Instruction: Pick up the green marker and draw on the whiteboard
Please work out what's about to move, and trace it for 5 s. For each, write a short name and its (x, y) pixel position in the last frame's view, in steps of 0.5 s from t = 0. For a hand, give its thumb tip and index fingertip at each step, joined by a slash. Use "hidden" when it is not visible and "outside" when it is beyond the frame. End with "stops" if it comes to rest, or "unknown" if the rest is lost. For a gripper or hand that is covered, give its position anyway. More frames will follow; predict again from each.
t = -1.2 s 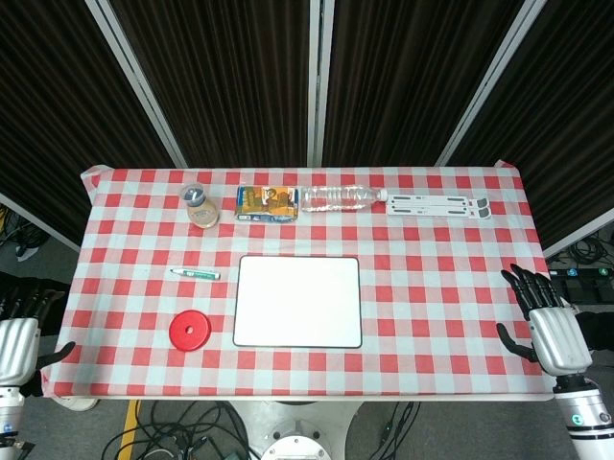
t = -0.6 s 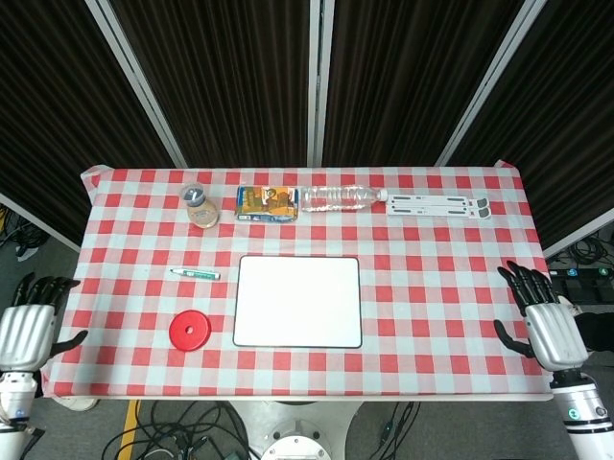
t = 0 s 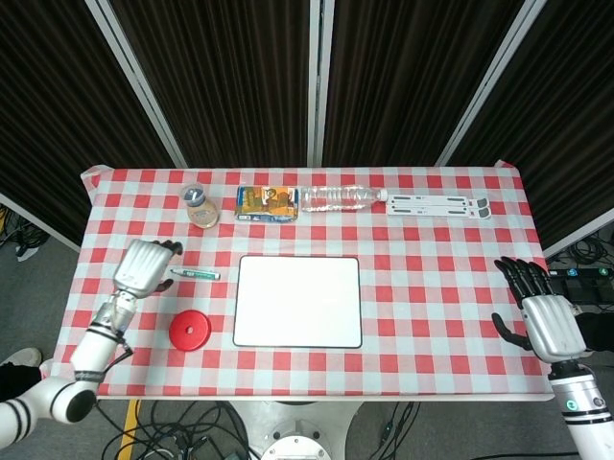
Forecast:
green marker: (195, 274) (195, 274) (195, 274) (195, 274) (201, 270) (235, 277) (259, 285) (275, 291) (270, 293) (280, 293) (286, 293)
left robot hand: (172, 282)/(180, 249) (210, 277)/(215, 249) (212, 278)/(215, 259) (214, 277)/(216, 264) (215, 277)/(219, 264) (242, 281)/(245, 267) (267, 288)/(268, 274) (285, 294)/(286, 281) (279, 296)/(280, 283) (290, 296)/(291, 283) (295, 296)/(296, 283)
right robot hand: (494, 314)/(496, 262) (500, 316)/(503, 264) (502, 318)/(505, 265) (504, 319)/(508, 266) (504, 320)/(508, 268) (504, 322)/(507, 270) (504, 324)/(507, 271) (505, 325)/(507, 272) (505, 326)/(507, 273) (513, 327)/(516, 274) (517, 328)/(520, 274)

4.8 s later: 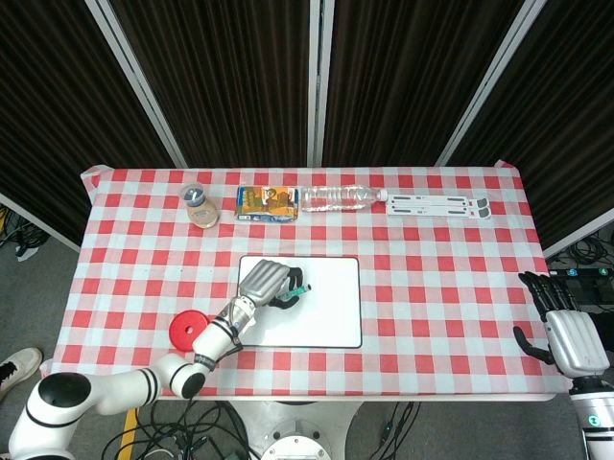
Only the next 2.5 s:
green marker: (288, 295) (282, 290) (279, 293) (276, 296) (256, 281) (207, 264)
left robot hand: (297, 298)/(298, 285) (292, 293)/(293, 280) (289, 295)/(290, 282) (285, 298)/(286, 286) (265, 285)/(267, 270) (217, 270)/(224, 254)

